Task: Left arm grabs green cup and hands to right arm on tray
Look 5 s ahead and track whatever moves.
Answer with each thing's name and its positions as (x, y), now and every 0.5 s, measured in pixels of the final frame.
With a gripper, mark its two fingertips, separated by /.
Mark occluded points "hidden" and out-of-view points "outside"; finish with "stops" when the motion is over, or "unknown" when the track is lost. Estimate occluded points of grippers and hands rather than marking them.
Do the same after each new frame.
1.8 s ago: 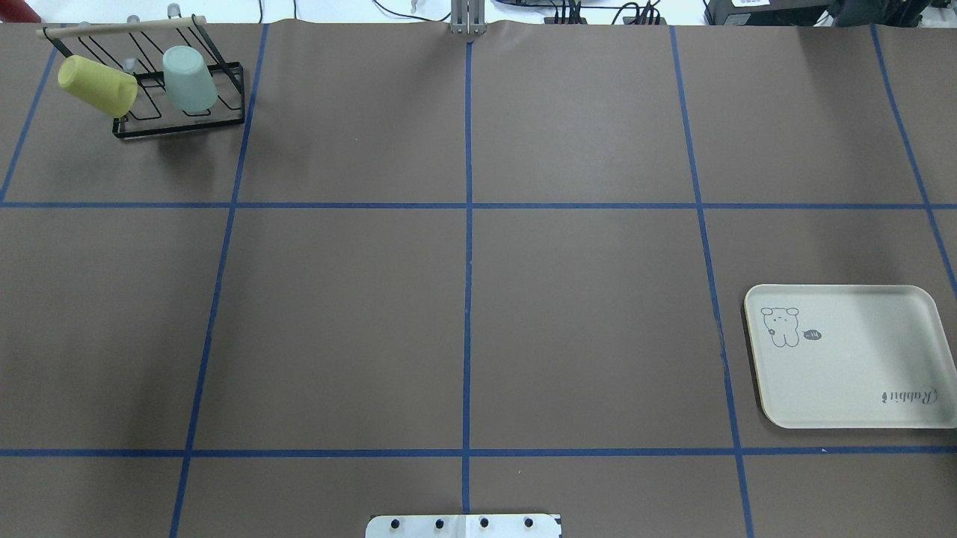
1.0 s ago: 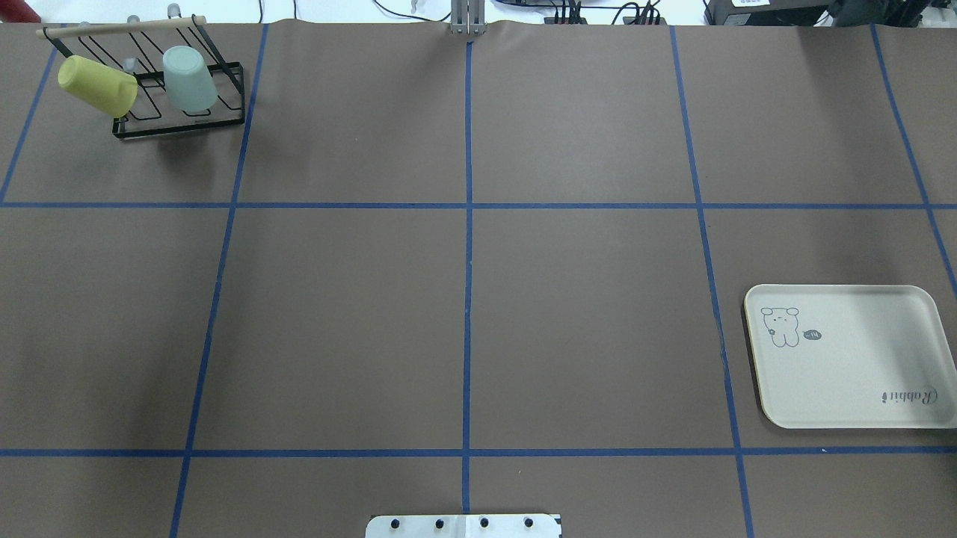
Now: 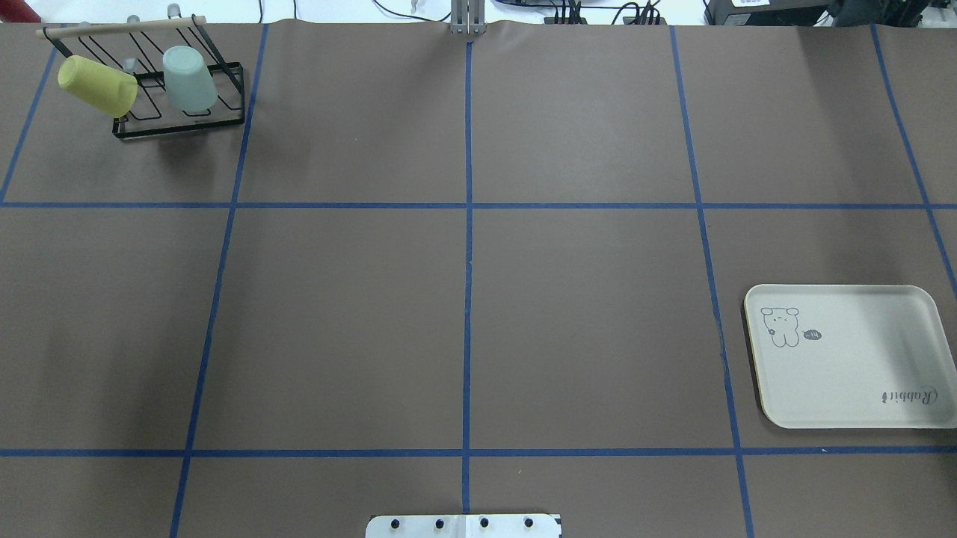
pale green cup: (188, 79) (188, 79) (188, 79) (188, 79) (188, 79) (188, 79) (188, 79) (186, 78) (172, 63) (164, 51) (192, 52)
robot's left gripper: outside outside (63, 115)/(120, 118) (148, 78)/(205, 79) (157, 69)/(215, 74) (154, 72)/(211, 78) (157, 67)/(212, 73) (158, 66)/(209, 74) (150, 55)/(192, 65) (125, 28)/(174, 42) (165, 44)/(216, 48)
robot's right gripper: outside (955, 227)/outside (942, 231)/outside (932, 231)/outside (930, 234)/outside (928, 236)/outside (928, 237)/outside (927, 238)/outside (927, 239)/outside (920, 235)/outside (870, 207)/(917, 194)

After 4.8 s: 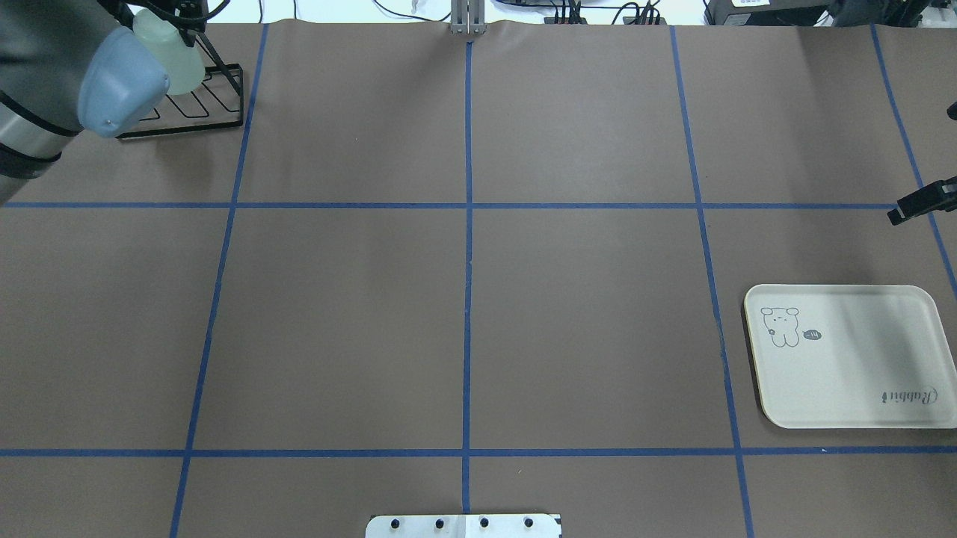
pale green cup: (167, 52) (236, 52) (304, 51) (372, 51) (410, 80) (444, 112) (478, 144) (494, 155) (514, 170) (525, 183) (538, 186)
robot's left gripper: (139, 33)/(191, 43) (223, 55)/(272, 47) (292, 54)/(334, 26) (343, 56)/(374, 13) (370, 83)/(390, 29) (433, 153)/(442, 94) (454, 168)/(457, 105) (471, 181)/(471, 118) (492, 197)/(492, 134) (507, 213)/(507, 151) (507, 219)/(506, 147)
robot's right gripper: (892, 218)/(940, 205) (826, 191)/(873, 179) (728, 174)/(773, 175) (649, 166)/(685, 185) (614, 161)/(635, 193) (589, 157)/(600, 196) (565, 166)/(568, 202) (559, 170)/(558, 203) (555, 173)/(552, 205) (554, 184)/(550, 205) (551, 192)/(551, 196)

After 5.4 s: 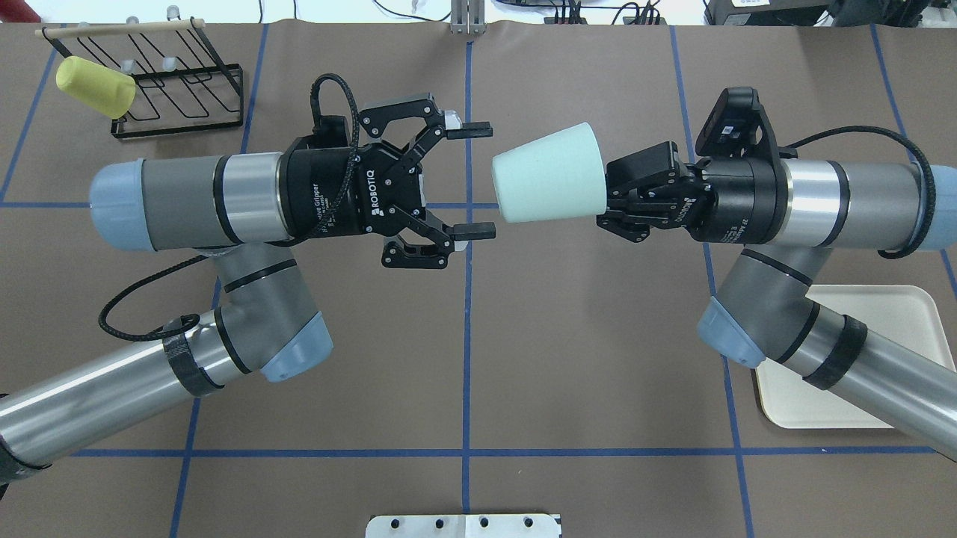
pale green cup: (550, 175) (582, 194) (615, 212) (669, 226) (751, 235) (857, 298) (881, 319) (877, 336) (877, 345) stops
robot's left gripper: (497, 223)/(494, 132) (415, 171)/(409, 84) (308, 134)/(328, 69) (239, 102)/(273, 52) (162, 93)/(199, 55) (100, 88)/(140, 58) (77, 84)/(121, 62) (69, 82)/(114, 61) (64, 83)/(111, 61) (22, 106)/(72, 95) outside
robot's right gripper: (553, 193)/(553, 196) (580, 197)/(580, 199) (615, 221)/(615, 222) (679, 225)/(681, 225) (769, 234)/(771, 234) (880, 300)/(883, 300) (897, 316)/(899, 316) (893, 331)/(895, 331) (882, 336)/(898, 334) (892, 291)/(946, 289) (921, 242)/outside

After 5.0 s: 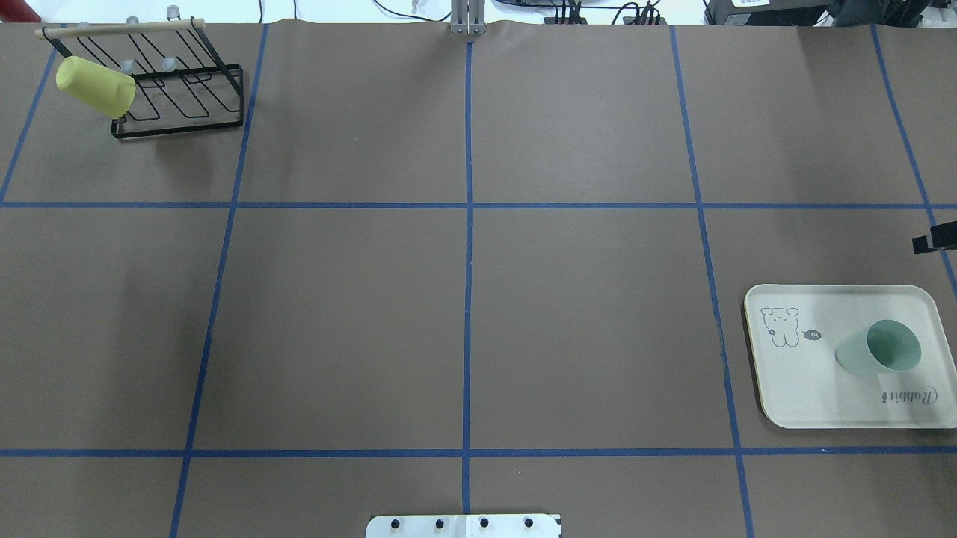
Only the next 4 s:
robot's right gripper: (918, 245)/outside (950, 215)/outside outside outside outside outside outside outside outside

